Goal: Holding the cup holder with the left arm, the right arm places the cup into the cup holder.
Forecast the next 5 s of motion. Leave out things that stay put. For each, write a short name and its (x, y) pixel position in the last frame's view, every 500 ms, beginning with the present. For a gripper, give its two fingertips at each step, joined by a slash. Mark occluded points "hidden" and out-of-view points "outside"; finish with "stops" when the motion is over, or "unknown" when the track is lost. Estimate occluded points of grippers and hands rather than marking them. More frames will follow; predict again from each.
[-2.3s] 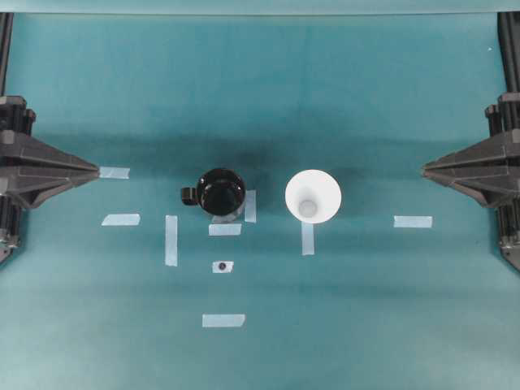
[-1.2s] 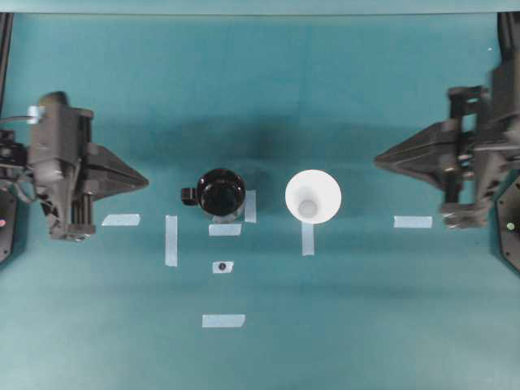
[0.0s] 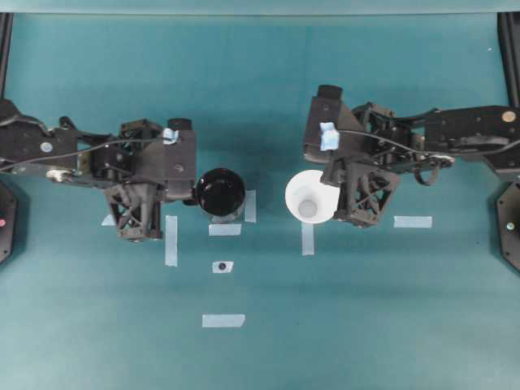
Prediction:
black cup holder with handle: (219, 194) (219, 194) (219, 194) (219, 194) (219, 194) (219, 194) (220, 193) (223, 190) (229, 190) (242, 194) (253, 190)
white paper cup: (313, 197) (313, 197) (313, 197) (313, 197) (313, 197) (313, 197) (312, 196) (306, 196) (312, 199) (319, 186) (331, 164)
robot's left gripper: (186, 193)/(186, 195) (189, 189)/(189, 191) (185, 170)/(184, 203) (192, 167)/(193, 219) (197, 170)/(200, 220) (199, 170)/(202, 219) (197, 184)/(199, 207) (199, 188)/(200, 201) (202, 189)/(203, 202) (214, 194)/(215, 207) (226, 190)/(227, 204)
robot's right gripper: (322, 180)/(322, 179) (318, 185)/(320, 173) (312, 204)/(321, 155) (310, 194)/(320, 146) (313, 192)/(324, 146) (314, 194)/(324, 149) (307, 178)/(311, 161) (305, 178)/(305, 176) (310, 178)/(311, 177) (319, 167)/(319, 165) (337, 148)/(338, 147)

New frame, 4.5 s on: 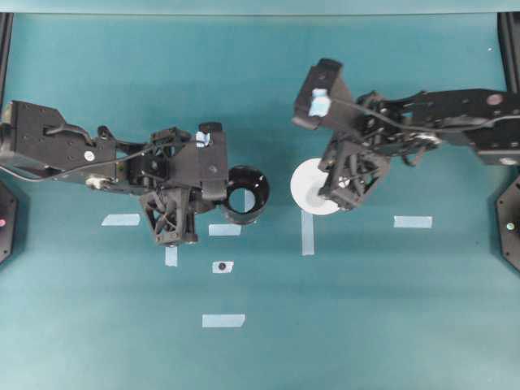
black cup holder with handle: (242, 194) (252, 190) (263, 188) (271, 189) (272, 190) (273, 191) (275, 191) stops
white paper cup: (318, 187) (330, 164) (330, 151) (311, 157) (291, 170) (282, 182) (282, 185) (285, 184) (289, 183) stops
robot's left gripper: (213, 194)/(214, 208) (225, 190)/(226, 204) (239, 186)/(240, 200) (246, 188)/(246, 202) (248, 187)/(248, 202) (249, 188)/(250, 202) (250, 189)/(250, 203) (256, 188)/(256, 203) (257, 187)/(257, 201) (258, 187)/(258, 202) (254, 190)/(255, 204)
robot's right gripper: (318, 167)/(319, 165) (337, 149)/(338, 147) (339, 126)/(340, 124) (311, 133)/(312, 131) (291, 149)/(292, 147) (282, 159)/(282, 158) (283, 163)/(284, 162) (281, 167)/(286, 157) (271, 180)/(289, 140) (274, 171)/(294, 128) (277, 171)/(299, 124)

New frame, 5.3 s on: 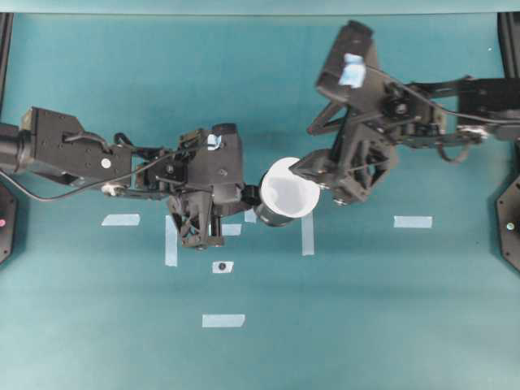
black cup holder with handle: (276, 197) (275, 202) (271, 206) stops
white paper cup: (288, 188) (288, 193) (278, 198) (275, 200) stops
robot's left gripper: (252, 194)/(252, 208) (251, 200)/(252, 213) (245, 204)/(246, 217) (244, 207)/(245, 220) (244, 207)/(245, 220) (250, 189)/(253, 236) (252, 187)/(255, 234) (243, 182)/(246, 230) (231, 179)/(234, 228) (224, 177)/(227, 227) (222, 177)/(225, 227)
robot's right gripper: (290, 174)/(311, 127) (298, 170)/(317, 124) (301, 174)/(320, 129) (303, 176)/(322, 131) (304, 179)/(322, 135) (306, 188)/(324, 143) (308, 191)/(325, 146) (313, 199)/(329, 154) (314, 202)/(330, 156) (315, 203)/(331, 157) (318, 204)/(332, 158)

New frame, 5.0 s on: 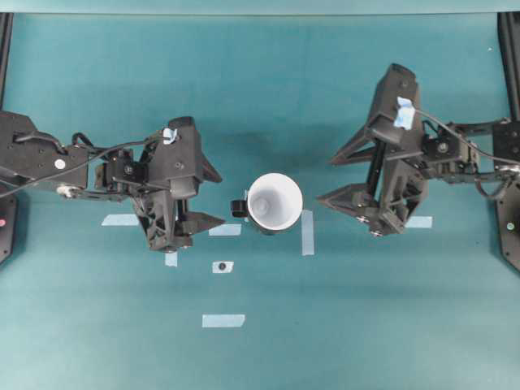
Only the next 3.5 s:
robot's right gripper: (318, 204)/(332, 158) (334, 207)/(345, 158) (339, 210)/(349, 161) stops

